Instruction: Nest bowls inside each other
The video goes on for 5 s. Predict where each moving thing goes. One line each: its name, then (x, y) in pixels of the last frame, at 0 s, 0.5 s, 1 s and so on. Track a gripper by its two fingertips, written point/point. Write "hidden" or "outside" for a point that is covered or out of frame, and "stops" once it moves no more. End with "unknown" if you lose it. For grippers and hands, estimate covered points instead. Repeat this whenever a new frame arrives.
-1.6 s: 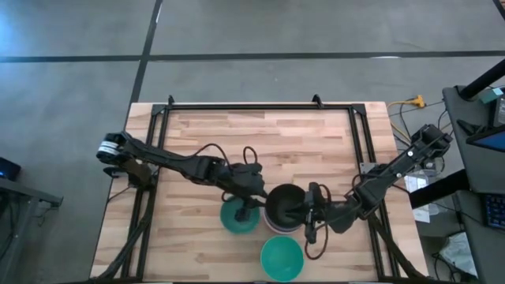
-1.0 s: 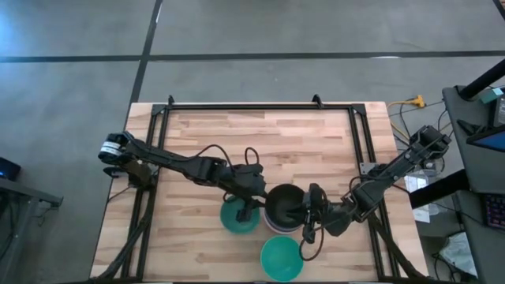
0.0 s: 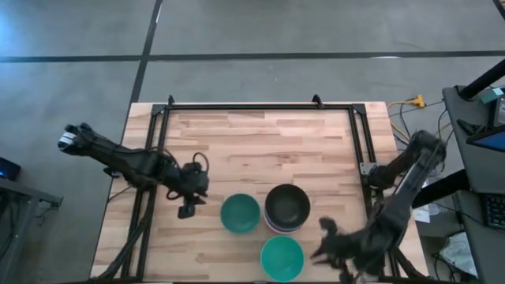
turquoise bowl: (282, 258) (282, 258) (282, 258) (282, 258) (283, 256) (284, 254) (284, 253) (283, 256) (285, 233) (289, 204) (291, 191)
robot's left gripper: (208, 196)/(208, 202) (199, 206)/(198, 211) (199, 206)/(198, 212) (200, 209)/(199, 214) (200, 210)/(199, 215) (200, 210)/(199, 215) (200, 210)/(199, 215) (200, 210)/(199, 215) (203, 208)/(203, 213) (212, 206)/(212, 211) (220, 208)/(220, 213)
robot's right gripper: (311, 261)/(310, 256) outside outside/(293, 275) (298, 282)/(292, 273) (300, 276)/(295, 267) (299, 271)/(296, 263) (298, 268)/(297, 268) (296, 275)/(295, 275) (286, 248)/(286, 248) (288, 199)/(288, 199) (296, 218)/(296, 217)

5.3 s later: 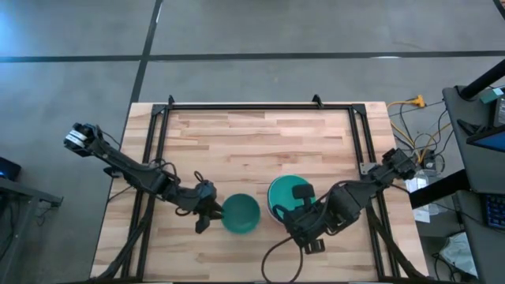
robot's left gripper: (224, 212)/(224, 217) (227, 216)/(227, 221) (227, 217)/(227, 222) (227, 217)/(227, 222) (227, 217)/(227, 222) (227, 217)/(227, 222) (227, 217)/(227, 222) (227, 218)/(227, 223) (228, 221)/(226, 227) (232, 228)/(229, 234) (233, 228)/(231, 233)
robot's right gripper: (296, 221)/(296, 221) (296, 220)/(296, 220) (294, 222)/(294, 222) (293, 220)/(293, 220) (293, 220)/(293, 220) (294, 220)/(294, 217) (294, 219)/(294, 218) (297, 213)/(297, 213) (323, 180)/(323, 180) (332, 185)/(332, 185) (335, 188)/(335, 188)

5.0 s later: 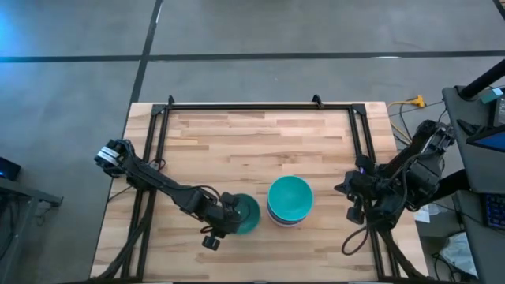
turquoise bowl: (290, 198) (290, 198) (290, 198) (290, 198) (290, 198) (280, 197) (269, 197) stops
dark green bowl: (240, 214) (234, 201) (227, 188) (224, 178) (221, 167) (221, 163) (234, 176) (261, 189) (270, 192) stops
black bowl: (289, 200) (289, 200) (289, 200) (288, 200) (288, 200) (279, 200) (269, 200) stops
pink bowl: (287, 206) (287, 206) (287, 206) (287, 206) (287, 206) (278, 205) (268, 204) stops
robot's left gripper: (233, 228)/(231, 233) (231, 229)/(230, 230) (228, 210)/(228, 210) (222, 185)/(222, 185) (223, 183)/(223, 183) (223, 186)/(223, 186) (228, 194)/(228, 194) (247, 212)/(247, 212) (246, 201)/(246, 201) (253, 204)/(253, 204) (252, 205)/(252, 205)
robot's right gripper: (335, 188)/(335, 188) (345, 187)/(345, 187) (335, 205)/(335, 205) (323, 210)/(323, 210) (305, 210)/(305, 210) (294, 208)/(294, 208) (283, 204)/(283, 204) (292, 208)/(292, 208) (301, 205)/(301, 205) stops

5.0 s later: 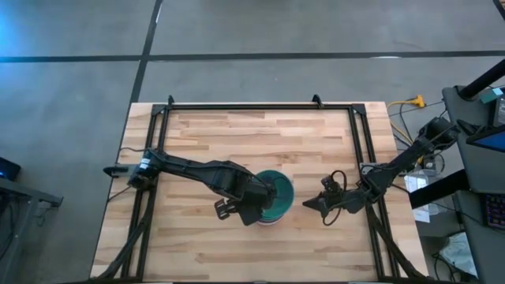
robot's left gripper: (252, 205)/(252, 205) (251, 205)/(251, 205) (250, 208)/(250, 208) (253, 205)/(248, 208) (252, 202)/(251, 202) (258, 196)/(258, 196) (263, 187)/(263, 187) (258, 196)/(258, 196) (260, 199)/(260, 199) stops
robot's right gripper: (302, 203)/(302, 203) (302, 203)/(302, 203) (302, 204)/(302, 203) (302, 204)/(302, 203) (302, 204)/(302, 204) (296, 200)/(296, 200) (289, 198)/(289, 198) (286, 191)/(286, 191) (285, 193)/(285, 193) stops

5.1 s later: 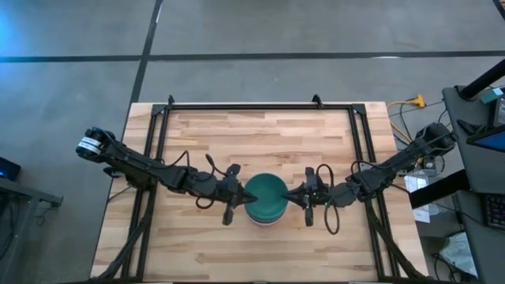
robot's left gripper: (258, 200)/(258, 200) (256, 198)/(256, 198) (254, 185)/(254, 185) (214, 130)/(214, 130) (154, 114)/(154, 114) (162, 127)/(162, 127) (186, 149)/(186, 149) (193, 159)/(193, 159) (198, 168)/(198, 168) (201, 171)/(201, 171) (203, 173)/(203, 173)
robot's right gripper: (282, 195)/(282, 195) (281, 195)/(281, 195) (276, 196)/(276, 196) (334, 117)/(334, 117) (397, 105)/(397, 105) (381, 127)/(381, 127) (354, 138)/(354, 138) (349, 144)/(349, 144) (341, 145)/(341, 145) stops

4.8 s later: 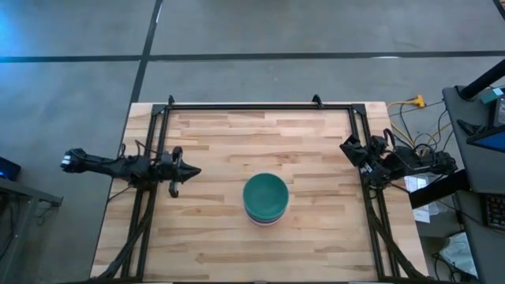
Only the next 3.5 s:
robot's right gripper: (340, 146)/(340, 146) (340, 146)/(340, 146) (345, 139)/(345, 139) (342, 143)/(342, 143) (329, 151)/(329, 151) stops

